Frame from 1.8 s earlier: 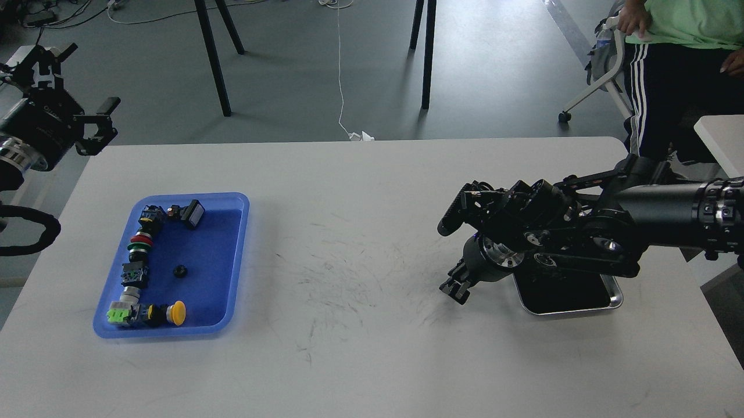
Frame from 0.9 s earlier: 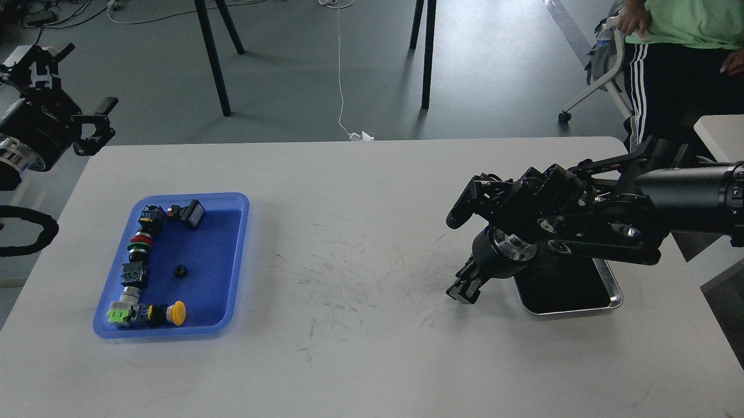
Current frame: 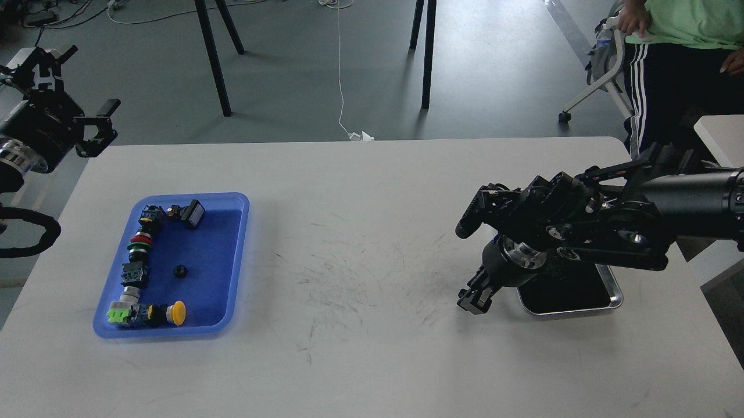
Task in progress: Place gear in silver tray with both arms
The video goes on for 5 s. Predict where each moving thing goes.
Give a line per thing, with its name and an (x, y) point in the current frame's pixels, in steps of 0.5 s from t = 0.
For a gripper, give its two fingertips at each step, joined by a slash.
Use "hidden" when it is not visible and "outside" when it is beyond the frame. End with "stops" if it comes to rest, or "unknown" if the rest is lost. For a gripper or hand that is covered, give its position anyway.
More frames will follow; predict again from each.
small black gear: (463, 294) (463, 294) (464, 295) (470, 270) (477, 244) (509, 206) (533, 211) (557, 216) (558, 222) (559, 238) (564, 256)
robot's left gripper: (71, 51)/(113, 99) (70, 51)/(112, 100) (63, 49)/(107, 97) (60, 51)/(104, 99) (60, 55)/(104, 103) (63, 57)/(106, 105) (62, 67)/(105, 113) (56, 66)/(99, 113) (51, 64)/(94, 112) (48, 63)/(91, 111) (54, 64)/(98, 112)
robot's right gripper: (464, 307)/(473, 289) (464, 309)/(472, 293) (466, 305)/(474, 291) (465, 301)/(467, 297) (466, 270)/(466, 269) (522, 189)/(523, 189) (563, 200)/(564, 200) (558, 219)/(558, 219) (562, 220)/(563, 221) (543, 223)/(558, 233) (550, 194)/(572, 210)

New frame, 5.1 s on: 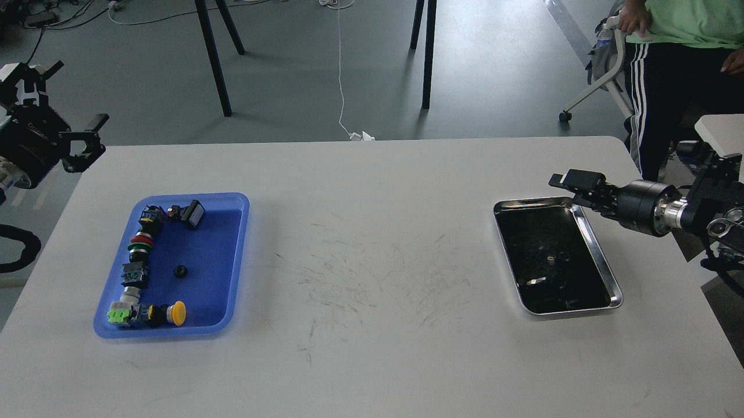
robot's left gripper: (57, 66)/(101, 114) (103, 98)/(140, 146) (69, 92)/(115, 138) (94, 117)/(125, 165) (109, 148)/(111, 190) (136, 169)/(126, 203) (194, 222)/(165, 222) (192, 219)/(162, 219) (186, 276)/(154, 261) (195, 269)/(166, 254) (209, 270)/(184, 257)
robot's right gripper: (553, 181)/(576, 200) (591, 85)/(598, 121) (607, 70)/(610, 108) (610, 66)/(611, 105) (604, 77)/(606, 115) (605, 77)/(605, 117) (605, 76)/(605, 116) (602, 73)/(601, 112) (601, 77)/(601, 116) (594, 82)/(594, 121) (597, 84)/(598, 123)

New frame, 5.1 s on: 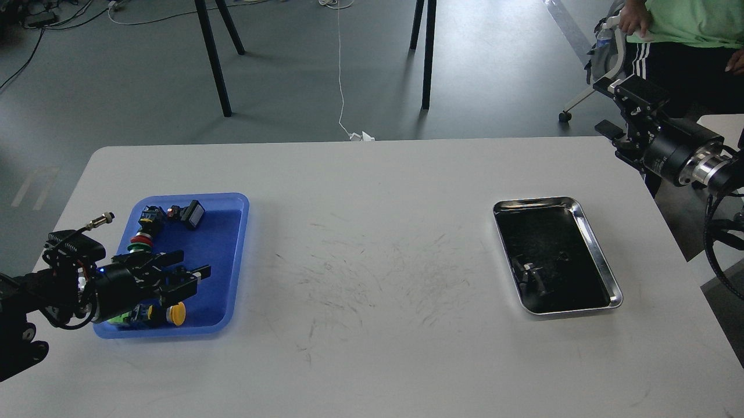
robot's left gripper: (209, 269)/(184, 256) (202, 274)/(176, 261) (196, 272)/(174, 261) (197, 275)/(178, 266) (193, 272)/(173, 262) (183, 271)/(163, 259) (192, 269)/(173, 252) (195, 278)/(178, 261) (198, 272)/(180, 255) stops

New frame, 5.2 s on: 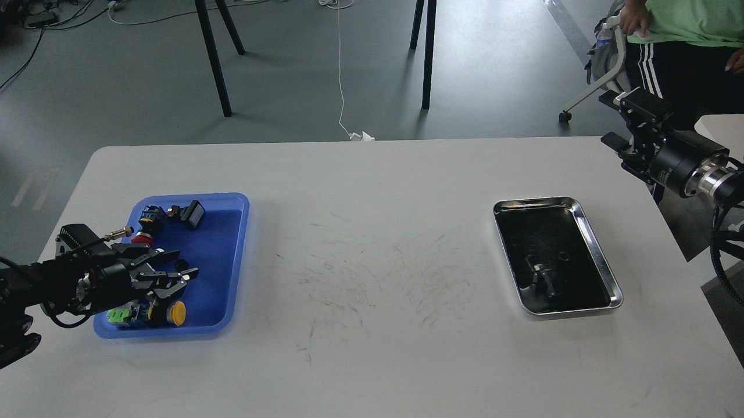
small black gear: (181, 266) (183, 266) (184, 266) (183, 254) (205, 222) (290, 209) (356, 221) (404, 256) (433, 277) stops
robot's left gripper: (197, 272)/(180, 256) (197, 270)/(184, 258) (201, 273)/(194, 266) (191, 262)/(187, 258) (211, 201)/(208, 199) (300, 184)/(297, 182) (399, 239)/(397, 237) (457, 282)/(455, 279) (446, 286)/(441, 280) (448, 277)/(436, 265) (441, 240)/(421, 230)
robot's right gripper: (606, 96)/(607, 134) (609, 96)/(610, 134) (613, 97)/(614, 135) (613, 98)/(614, 136) (613, 98)/(614, 136) (618, 93)/(619, 131) (623, 66)/(620, 106) (619, 67)/(616, 108) stops

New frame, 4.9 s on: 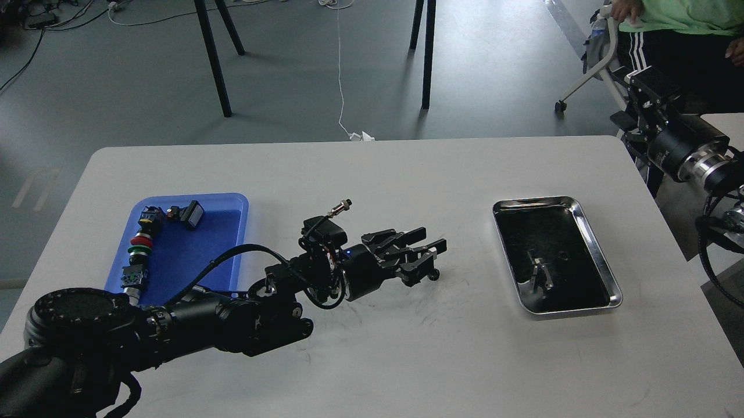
robot's left gripper: (448, 251)/(429, 239) (351, 139)/(324, 151) (269, 51)/(262, 87) (140, 16)/(151, 63) (97, 60)/(115, 107) (92, 52)/(117, 101) (87, 55)/(111, 103) stops
robot's right gripper: (619, 73)/(617, 113) (618, 71)/(616, 111) (616, 69)/(613, 110) (581, 101)/(585, 140) (510, 140)/(533, 164) (437, 181)/(470, 184) (415, 269)/(440, 236) (441, 280)/(460, 245) (429, 294)/(446, 258) (428, 296)/(443, 263) (421, 294)/(434, 267)

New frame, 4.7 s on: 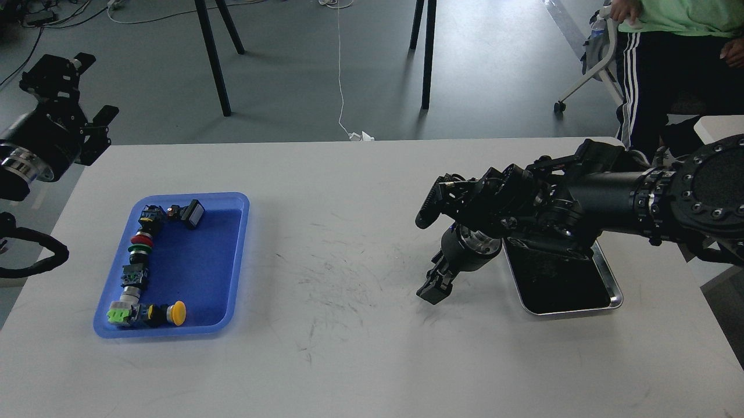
small black gear: (432, 275) hidden hidden (432, 275) (432, 275) (432, 275) (435, 273) (476, 239) (525, 226) (547, 232) (558, 225)
robot's left gripper: (85, 58)/(110, 106) (86, 61)/(110, 108) (87, 67)/(111, 114) (89, 68)/(113, 115) (91, 69)/(115, 116) (91, 69)/(115, 116) (91, 69)/(115, 116) (91, 69)/(114, 116) (97, 78)/(120, 124) (96, 81)/(118, 127) (97, 84)/(119, 130)
robot's right gripper: (425, 296)/(438, 267) (421, 295)/(434, 268) (428, 296)/(439, 271) (429, 293)/(439, 271) (428, 289)/(437, 270) (430, 287)/(436, 274) (432, 281)/(433, 278) (456, 244)/(456, 243) (534, 232)/(534, 232) (549, 234)/(549, 234) (552, 229)/(553, 229)

